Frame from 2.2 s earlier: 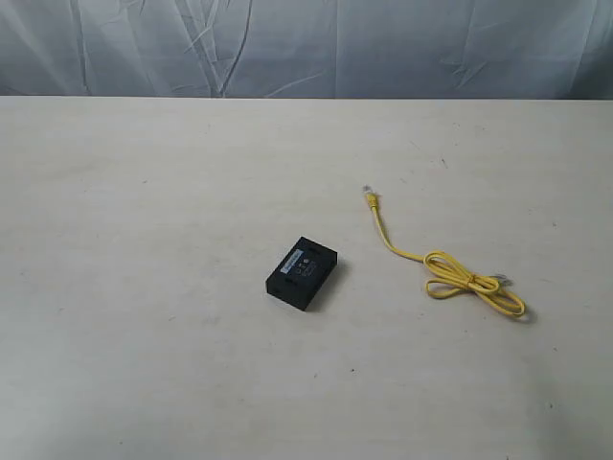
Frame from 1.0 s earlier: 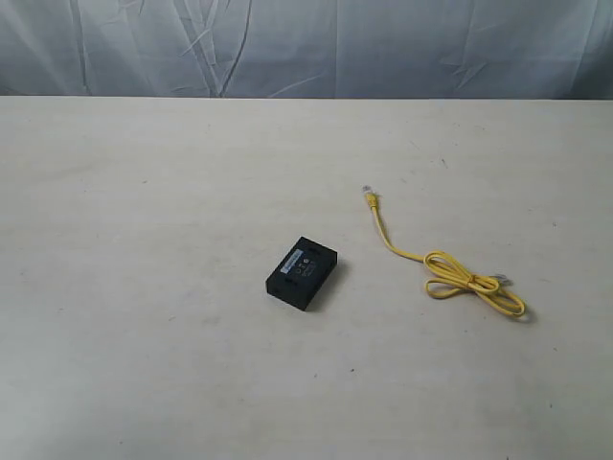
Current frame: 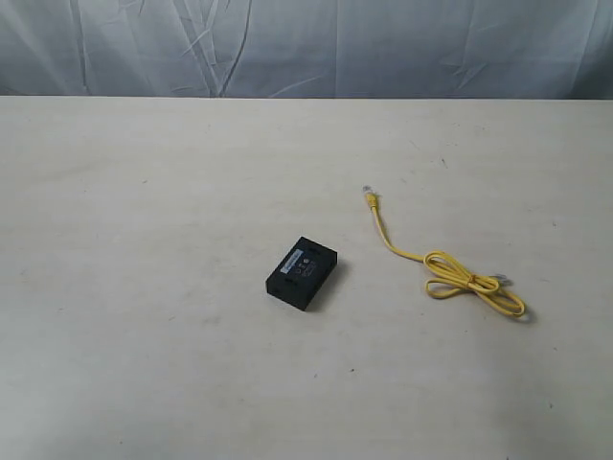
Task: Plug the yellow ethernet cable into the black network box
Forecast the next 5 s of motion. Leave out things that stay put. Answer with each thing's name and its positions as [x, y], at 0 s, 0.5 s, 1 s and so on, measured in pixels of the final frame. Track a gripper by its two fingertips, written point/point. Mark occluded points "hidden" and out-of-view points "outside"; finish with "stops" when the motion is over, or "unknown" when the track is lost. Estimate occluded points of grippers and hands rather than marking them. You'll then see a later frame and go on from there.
yellow ethernet cable: [455, 270] [455, 270] [455, 270] [455, 270] [455, 270] [455, 270] [455, 270] [468, 268] [510, 259] [496, 276] [482, 293]
robot's right gripper: outside [548, 205]/[548, 205] [371, 211]/[371, 211] [379, 202]/[379, 202] [376, 211]/[376, 211] [376, 208]/[376, 208] [361, 218]/[389, 214] [382, 228]/[385, 228] [426, 223]/[428, 221] [386, 259]/[388, 257] [384, 284]/[386, 282]

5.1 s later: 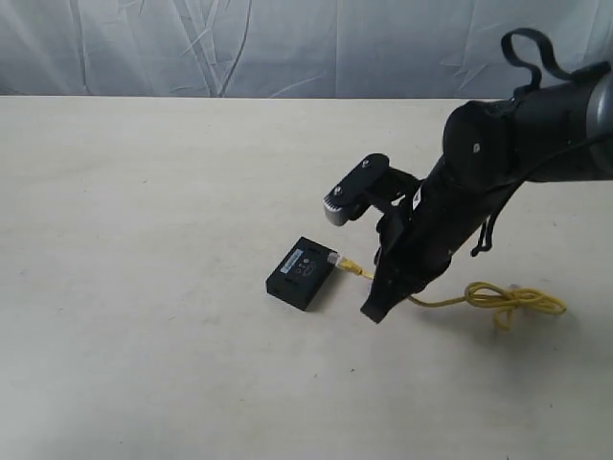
robot's left gripper: outside outside outside outside [74, 181]/[74, 182] [205, 235]/[206, 236] [251, 253]/[251, 253] [277, 260]/[277, 260] [287, 273]/[287, 274] stops
robot's right gripper: [380, 293]/[381, 290] [380, 302]/[381, 299] [378, 300]/[379, 297] [394, 298]/[395, 295] [394, 298]/[395, 296] [390, 298]/[391, 296] [374, 317]/[375, 314] [381, 313]/[382, 310] [373, 315]/[375, 312] [380, 308]/[382, 305] [373, 309]/[374, 306]

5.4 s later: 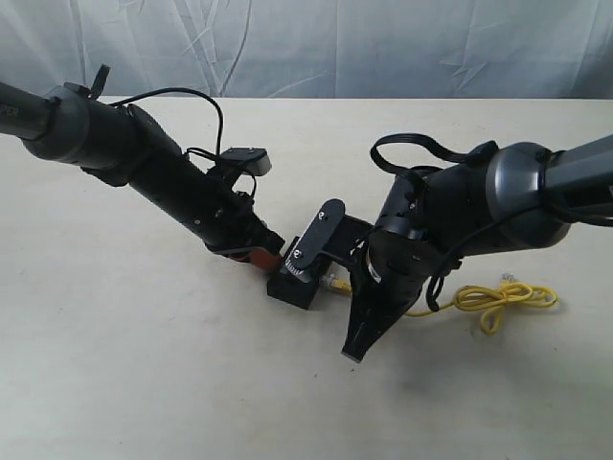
yellow ethernet cable: [471, 299] [472, 296] [471, 295] [469, 294] [467, 294] [467, 292] [467, 289] [466, 286] stops
robot's left gripper: [285, 275]/[285, 275] [285, 275]/[285, 275] [284, 275]/[284, 275] [283, 274]/[284, 275] [281, 274]/[281, 274] [280, 274]/[281, 275] [277, 274]/[277, 274] [273, 272]/[274, 272] stops
robot's right gripper: [373, 306]/[374, 303] [371, 300]/[372, 298] [369, 299]/[370, 297] [366, 303]/[367, 300] [363, 302]/[364, 299] [366, 299]/[368, 297] [367, 296]/[368, 293] [368, 295]/[369, 292] [373, 288]/[374, 285] [367, 294]/[368, 291] [371, 295]/[372, 293]

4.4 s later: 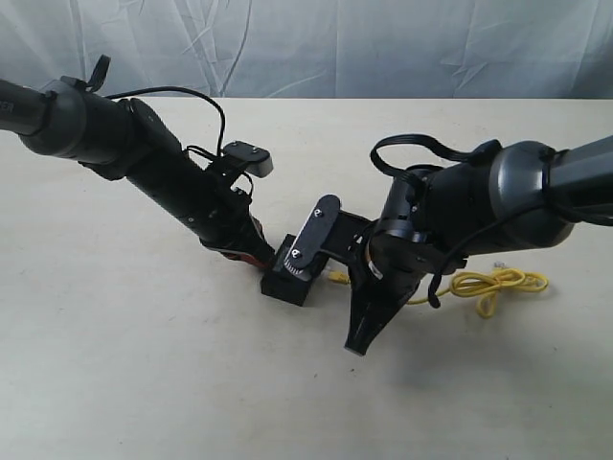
yellow ethernet cable: [466, 286] [463, 285] [463, 285] [462, 288] [461, 285] [462, 284] [461, 287] [452, 293] [447, 297] stops
robot's right gripper: [370, 295]/[371, 292] [371, 295]/[372, 293] [371, 295]/[372, 293] [368, 304]/[369, 301] [365, 296]/[366, 293] [368, 296]/[369, 294] [371, 303]/[372, 300] [359, 306]/[360, 303] [348, 311]/[350, 309] stops

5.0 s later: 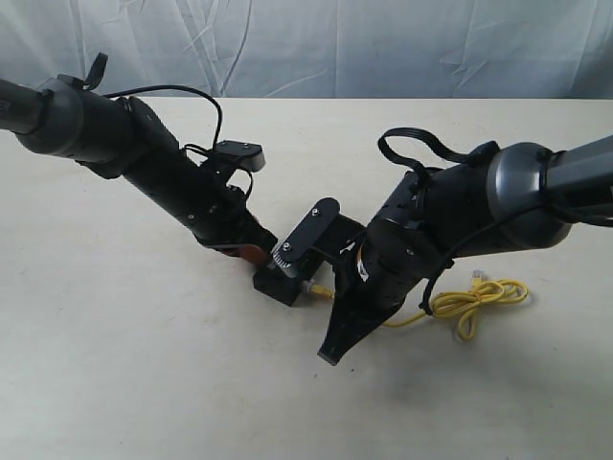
robot's left gripper: [270, 268]/[270, 268] [271, 276]/[271, 276] [271, 275]/[271, 276] [268, 277]/[269, 277] [267, 276]/[267, 277] [205, 211]/[205, 211] [69, 91]/[69, 91] outside outside stops
robot's right gripper: [351, 315]/[353, 312] [350, 314]/[352, 311] [350, 313]/[351, 311] [348, 312]/[350, 310] [335, 329]/[358, 291] [354, 266]/[359, 262] [508, 164]/[508, 164] outside outside outside outside

